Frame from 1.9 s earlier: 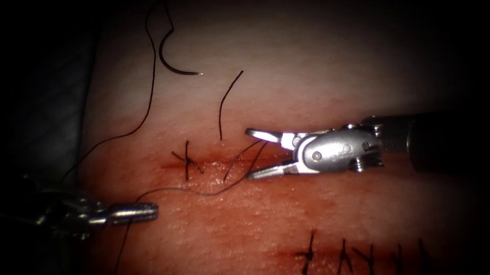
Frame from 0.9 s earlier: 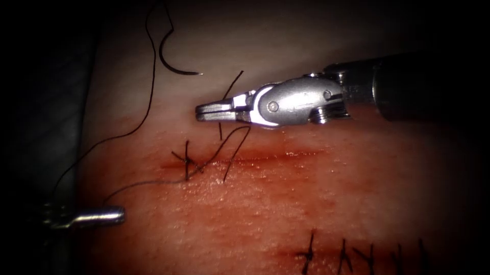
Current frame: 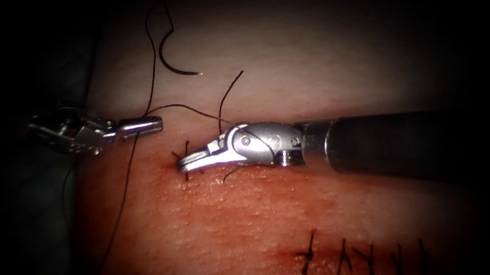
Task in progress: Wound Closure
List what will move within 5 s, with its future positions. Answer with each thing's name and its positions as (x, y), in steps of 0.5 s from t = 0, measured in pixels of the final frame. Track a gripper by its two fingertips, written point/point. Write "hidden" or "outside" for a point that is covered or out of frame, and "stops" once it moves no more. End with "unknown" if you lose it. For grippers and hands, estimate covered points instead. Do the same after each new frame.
black suture thread: (153, 139) (159, 145) (163, 146) (166, 148) (161, 147) (153, 145) (151, 145) (151, 147) (153, 147) stops
left gripper: (162, 120)/(162, 128) (186, 151)/(186, 157) (213, 191)/(213, 198) (237, 224)/(236, 231) (224, 196)/(223, 203) (220, 138)/(218, 147) (213, 124)/(212, 131) (208, 137)/(208, 145) (218, 143)/(218, 150) (228, 149)/(228, 156) (235, 137)/(234, 145)
right gripper: (178, 163)/(181, 170) (171, 150)/(172, 158) (191, 123)/(191, 158) (201, 116)/(200, 160) (198, 135)/(201, 176) (190, 165)/(194, 192) (187, 166)/(193, 191) (195, 148)/(197, 176) (208, 130)/(202, 157) (222, 111)/(208, 138) (226, 98)/(211, 121)

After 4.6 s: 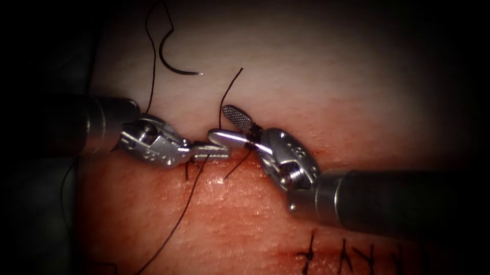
black suture thread: (155, 147) (154, 143) (153, 139) (153, 137) (153, 136) (153, 137) (153, 139) (150, 145) (146, 136) (146, 128) (147, 122)
left gripper: (230, 150)/(230, 157) (236, 134)/(235, 142) (241, 119)/(240, 127) (242, 111)/(242, 118) (242, 108)/(241, 115) (238, 113)/(237, 121) (234, 119)/(234, 127) (223, 126)/(223, 134) (215, 69)/(214, 78) (217, 36)/(216, 44) (221, 12)/(220, 19)
right gripper: (224, 108)/(209, 134) (226, 96)/(211, 118) (228, 84)/(213, 101) (228, 78)/(212, 92) (226, 76)/(209, 89) (223, 81)/(214, 89) (220, 86)/(218, 90) (207, 134)/(204, 139) (207, 157)/(203, 163) (217, 168)/(211, 174) (227, 178)/(221, 183)

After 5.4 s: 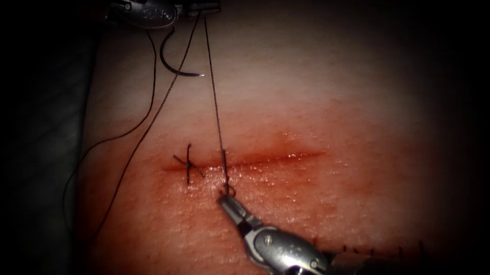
black suture thread: (147, 121) (147, 118) (147, 116) (147, 118) (147, 121) (146, 127) (145, 139) (144, 148) (144, 152) stops
left gripper: (220, 4)/(220, 11) (217, 0)/(217, 0) (215, 0)/(215, 0) (210, 3)/(211, 5) (206, 5)/(208, 11) (204, 34)/(205, 41) (206, 102)/(205, 111) (207, 153)/(205, 162) (207, 178)/(206, 187) (196, 149)/(196, 157) (201, 151)/(201, 159)
right gripper: (225, 195)/(219, 200) (222, 199)/(216, 205) (227, 189)/(221, 195) (229, 198)/(214, 215) (230, 207)/(208, 236) (227, 205)/(206, 235) (220, 186)/(211, 201) (203, 160)/(203, 167) (174, 125)/(174, 133) (179, 131)/(181, 139) (196, 175)/(201, 182)

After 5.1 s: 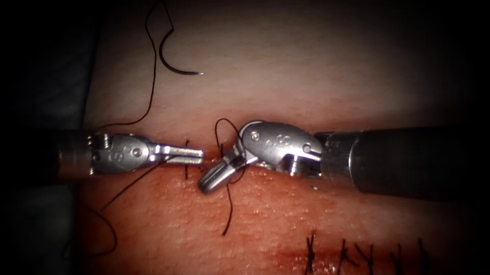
left gripper: (203, 154)/(203, 161) (203, 157)/(203, 165) (202, 172)/(202, 180) (209, 214)/(208, 222) (220, 263)/(219, 271) outside outside outside outside (218, 177)/(214, 188) (219, 116)/(217, 125)
right gripper: (200, 185)/(205, 192) (192, 213)/(225, 243) (206, 225)/(222, 239) (214, 213)/(221, 218) (217, 169)/(223, 174) (213, 139)/(219, 145) (206, 127)/(210, 133) (205, 102)/(211, 121) (204, 108)/(212, 135) (195, 161)/(197, 169) (184, 174)/(185, 183)

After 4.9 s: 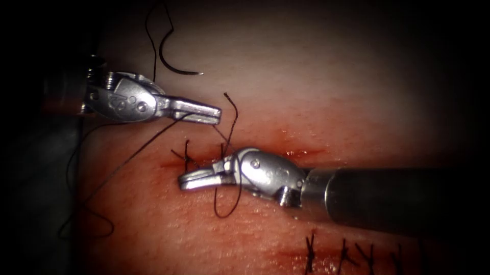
black suture thread: (145, 145) (149, 147) (151, 148) (152, 148) (151, 148) (149, 143) (143, 127) (144, 121) (145, 119) (143, 123) (140, 128)
left gripper: (221, 112)/(219, 121) (211, 134)/(211, 141) (221, 154)/(220, 162) (232, 159)/(231, 167) (233, 158)/(231, 166) (222, 129)/(221, 136) (216, 46)/(216, 53) (218, 17)/(219, 22) (212, 6)/(212, 10) (191, 20)/(192, 26) (171, 36)/(173, 44)
right gripper: (179, 180)/(181, 188) (201, 154)/(201, 162) (225, 116)/(207, 135) (237, 99)/(212, 117) (234, 97)/(213, 110) (222, 113)/(218, 118) (218, 154)/(214, 161) (220, 168)/(216, 175) (221, 173)/(216, 188) (223, 168)/(213, 199) (224, 160)/(211, 204)

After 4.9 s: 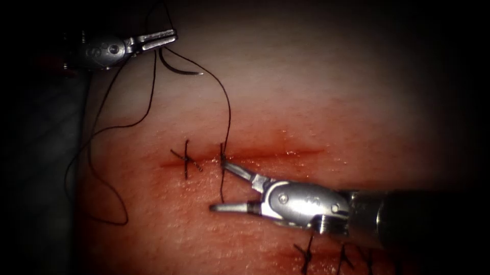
black suture thread: (141, 127) (135, 132) (130, 136) (129, 136) (129, 136) (129, 138) (129, 141) (132, 147) stops
left gripper: (175, 32)/(176, 40) (158, 52)/(159, 61) (145, 67)/(147, 78) (149, 64)/(151, 76) (153, 62)/(155, 74) (149, 75)/(150, 87) (139, 97)/(139, 111) (219, 266)/(216, 274) (258, 274)/(255, 274) (251, 239)/(248, 254) (243, 204)/(240, 232)
right gripper: (224, 163)/(211, 208) (225, 149)/(213, 188) (223, 136)/(212, 172) (210, 131)/(197, 168) (197, 127)/(182, 165) (198, 120)/(181, 158) (207, 111)/(190, 149) (309, 97)/(298, 137) (303, 100)/(294, 140) (296, 110)/(287, 151) (289, 120)/(280, 161)

